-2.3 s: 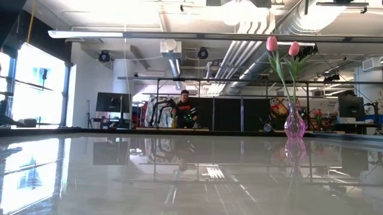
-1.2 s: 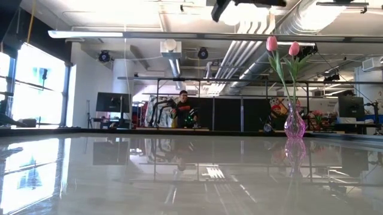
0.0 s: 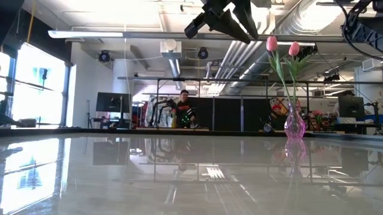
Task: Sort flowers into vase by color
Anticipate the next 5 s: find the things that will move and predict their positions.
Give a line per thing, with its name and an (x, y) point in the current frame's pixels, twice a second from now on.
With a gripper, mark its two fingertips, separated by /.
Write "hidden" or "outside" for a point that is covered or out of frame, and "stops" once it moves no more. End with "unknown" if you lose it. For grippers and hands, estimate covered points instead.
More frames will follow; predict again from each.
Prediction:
robot's left gripper: (250, 41)/(255, 38) (252, 40)/(257, 37) (255, 40)/(260, 36) (257, 38)/(263, 34) outside outside outside outside outside stops

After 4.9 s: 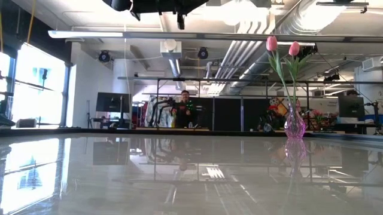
robot's left gripper: outside (208, 9)/(208, 9) (178, 14)/(178, 14) (167, 28)/(167, 28) (143, 29)/(143, 29) (138, 34)/(138, 34) (127, 47)/(127, 47) (113, 54)/(113, 54) (106, 64)/(106, 64) (102, 68)/(102, 68) (104, 78)/(104, 78)
robot's right gripper: outside outside (308, 1)/(308, 1) (307, 22)/(307, 22) (304, 30)/(304, 30) (289, 42)/(289, 42) (295, 43)/(295, 43) (299, 40)/(299, 40) (297, 56)/(297, 56) (293, 63)/(293, 63) (293, 67)/(293, 67)

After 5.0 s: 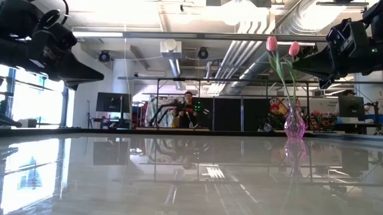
robot's left gripper: (104, 78)/(104, 78) (101, 63)/(101, 63) (100, 55)/(100, 55) stops

